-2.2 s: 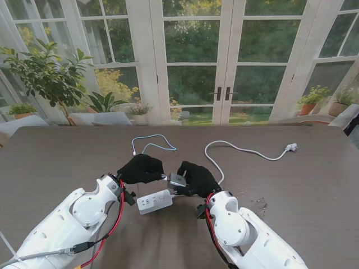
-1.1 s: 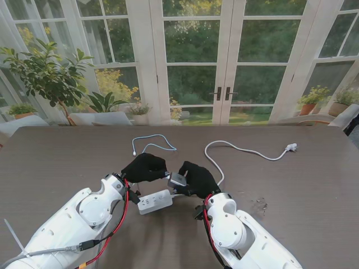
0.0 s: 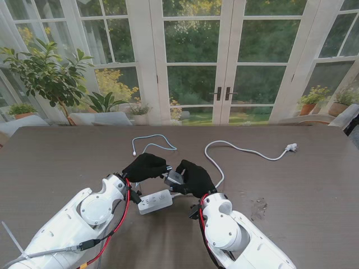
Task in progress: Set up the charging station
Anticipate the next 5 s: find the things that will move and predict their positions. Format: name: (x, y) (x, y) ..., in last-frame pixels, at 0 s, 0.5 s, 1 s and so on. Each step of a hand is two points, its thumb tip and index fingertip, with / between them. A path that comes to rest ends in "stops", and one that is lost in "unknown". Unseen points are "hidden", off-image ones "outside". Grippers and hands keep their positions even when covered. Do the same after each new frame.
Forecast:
gray charger adapter: (173, 179) (174, 175) (174, 174) (173, 173) (170, 175) (167, 177) (164, 177) (164, 178) (164, 179) (164, 180) (162, 180)
left hand: (170, 169)/(167, 171) (167, 167)/(163, 169) (163, 163)/(159, 166) (162, 159)/(158, 163) (163, 154)/(159, 157) (166, 154)/(161, 158) (165, 157)/(160, 160) (164, 159)/(159, 162) (164, 162)/(158, 164) stops
right hand: (171, 188)/(177, 171) (171, 184)/(178, 168) (171, 183)/(177, 167) (170, 182)/(177, 166) (165, 185)/(174, 169) (162, 188)/(171, 170) (161, 189)/(168, 169) (162, 189)/(167, 168) (163, 189)/(166, 167) (162, 191)/(165, 168) (161, 191)/(162, 169)

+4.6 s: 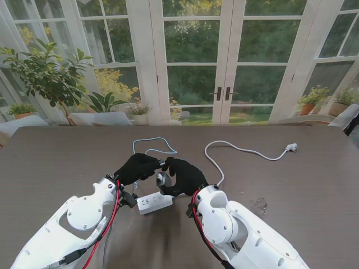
gray charger adapter: (163, 180) (161, 180) (161, 182) (159, 183) stops
left hand: (163, 163)/(158, 166) (163, 163)/(157, 167) (163, 164)/(156, 168) (162, 164)/(156, 169) (161, 164)/(155, 170) (161, 164)/(154, 170) (157, 164)/(152, 171) (150, 163)/(147, 170) (142, 161)/(142, 166) (133, 164)/(133, 166) (138, 185)/(140, 174)
right hand: (162, 191)/(164, 169) (160, 191)/(162, 169) (159, 193)/(160, 171) (157, 195)/(160, 173) stops

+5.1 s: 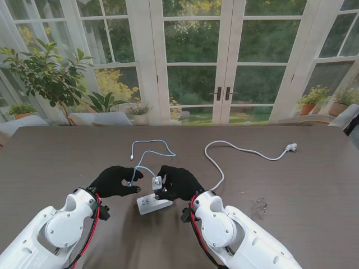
gray charger adapter: (157, 184) (157, 184) (157, 186) (156, 187) (155, 188) (156, 188) (156, 189) (153, 193) stops
light blue USB cable: (148, 158) (149, 159) (149, 160) (149, 162) (148, 164) stops
left hand: (139, 189)/(142, 176) (142, 197)/(145, 180) (144, 205)/(146, 184) (144, 212)/(145, 190) (142, 214)/(144, 191) (144, 212)/(145, 192) (143, 210)/(144, 193) (144, 210)/(145, 193) (142, 212)/(145, 194) (145, 210)/(146, 194) (147, 209)/(147, 193)
right hand: (156, 196)/(159, 174) (156, 196)/(159, 174) (156, 197)/(158, 176) (155, 199)/(158, 177) (155, 200)/(157, 179) (155, 200)/(157, 178) (155, 201)/(157, 180) (152, 204)/(154, 183) stops

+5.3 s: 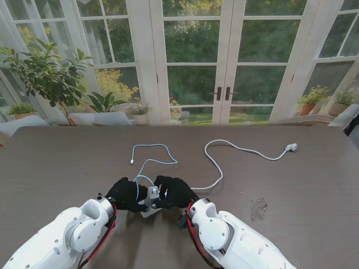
left hand: (148, 208)/(148, 192) (146, 210)/(148, 194) (143, 212)/(147, 196) (142, 213)/(146, 196) (141, 213)/(145, 197) (141, 213)/(145, 197) (142, 212)/(146, 196) stops
right hand: (153, 205)/(155, 184) (150, 204)/(153, 184) (152, 204)/(152, 184) (154, 203)/(153, 183) (155, 204)/(154, 184) (155, 206)/(153, 186) (154, 207)/(151, 188) stops

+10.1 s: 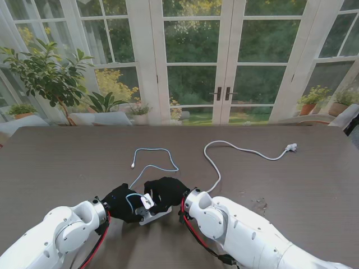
right hand: (151, 212)/(146, 192) (151, 212)/(147, 192) (152, 211)/(149, 192) (155, 212)/(151, 191) (155, 212)/(150, 191) (155, 212)/(150, 191) (159, 212)/(151, 189) (159, 206)/(153, 186) (155, 202)/(151, 188) (152, 204)/(149, 192) (150, 206)/(147, 196)

